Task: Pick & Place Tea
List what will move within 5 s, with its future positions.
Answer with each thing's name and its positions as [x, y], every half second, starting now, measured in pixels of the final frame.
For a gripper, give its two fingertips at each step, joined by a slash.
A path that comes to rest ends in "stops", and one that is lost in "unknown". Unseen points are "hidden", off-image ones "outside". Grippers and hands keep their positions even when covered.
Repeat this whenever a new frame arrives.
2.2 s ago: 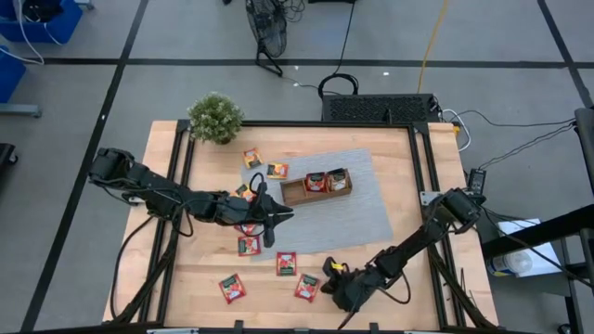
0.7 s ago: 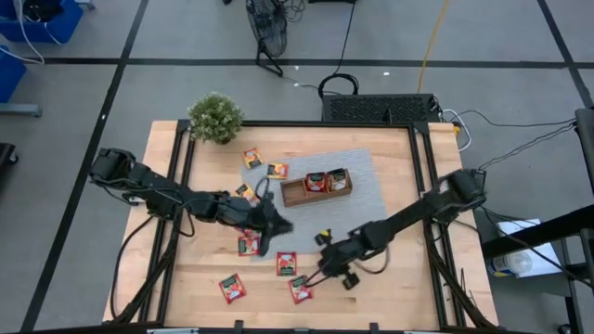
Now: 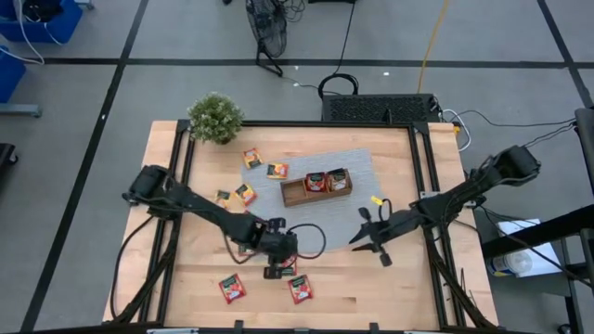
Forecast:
red tea packet: [287, 264] [288, 267] [289, 269] [290, 272] [294, 275] [298, 276] [299, 272] [301, 268] [303, 260] [310, 235] [317, 210]
robot's left gripper: [289, 251]/[289, 257] [285, 254]/[283, 268] [287, 254]/[286, 266] [292, 260]/[290, 271] [298, 261]/[288, 274] [300, 268]/[288, 278] [296, 272]/[289, 283] [297, 269]/[296, 271] [305, 249]/[305, 249] [325, 191]/[325, 191] [313, 171]/[313, 171]

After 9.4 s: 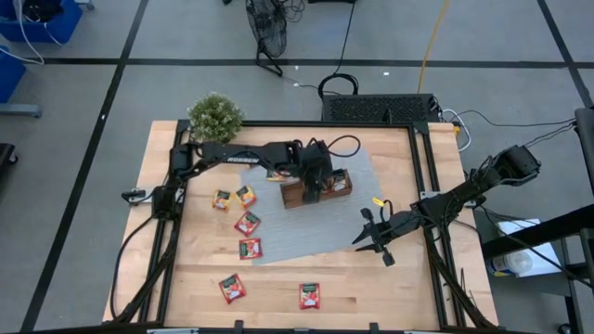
robot's left gripper: [323, 176]/[323, 188] [321, 180]/[321, 192] [321, 177]/[320, 189] [322, 180]/[321, 192] [322, 184]/[322, 190] [325, 179]/[325, 179] [329, 184]/[329, 184] [322, 182]/[322, 182] [316, 182]/[316, 183] [314, 179]/[315, 182] [314, 191]/[315, 204]

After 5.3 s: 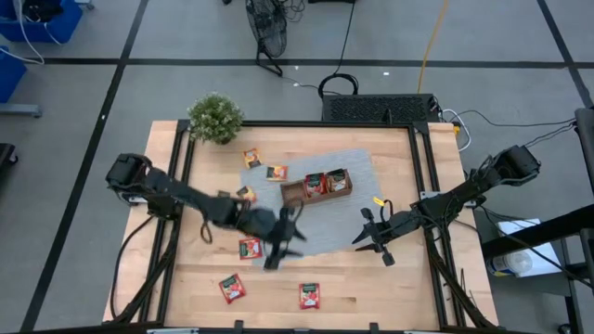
robot's left gripper: [308, 242]/[304, 256] [315, 294]/[313, 299] [304, 300]/[304, 301] [283, 281]/[283, 282] [292, 284]/[294, 295] [284, 274]/[284, 278] [280, 273]/[280, 274] [282, 276]/[284, 289] [279, 275]/[281, 289] [281, 278]/[281, 279] [319, 207]/[319, 209]

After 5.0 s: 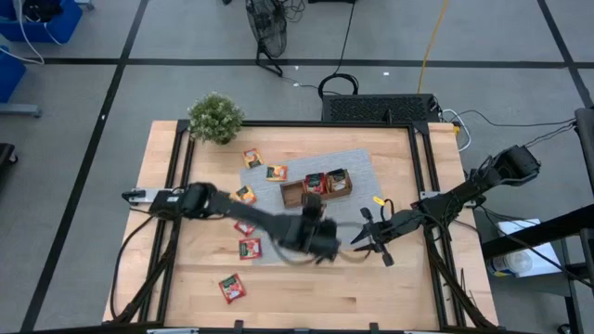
robot's left gripper: [319, 207]/[319, 209] [320, 182]/[321, 185] [320, 180]/[321, 190] [323, 180]/[324, 191] [318, 187]/[318, 187] [323, 193]/[323, 193] [316, 195]/[317, 196] [320, 193]/[320, 194] [321, 194]/[321, 194] [317, 198]/[317, 198] [315, 199]/[315, 199]

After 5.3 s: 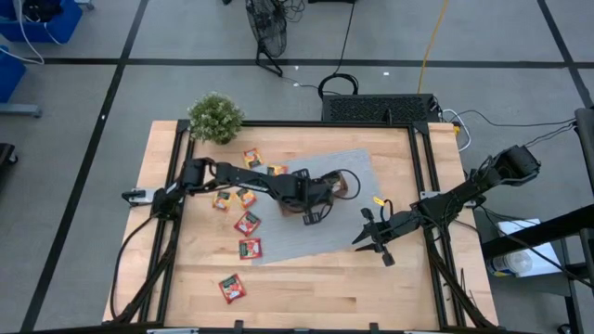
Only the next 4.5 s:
robot's left gripper: [312, 196]/[312, 196] [313, 191]/[313, 191] [316, 193]/[317, 195] [277, 226]/[278, 228] [252, 275]/[258, 287] [234, 292]/[243, 303] [234, 294]/[242, 304] [232, 289]/[239, 296] [236, 292]/[237, 293] [286, 222]/[286, 223]

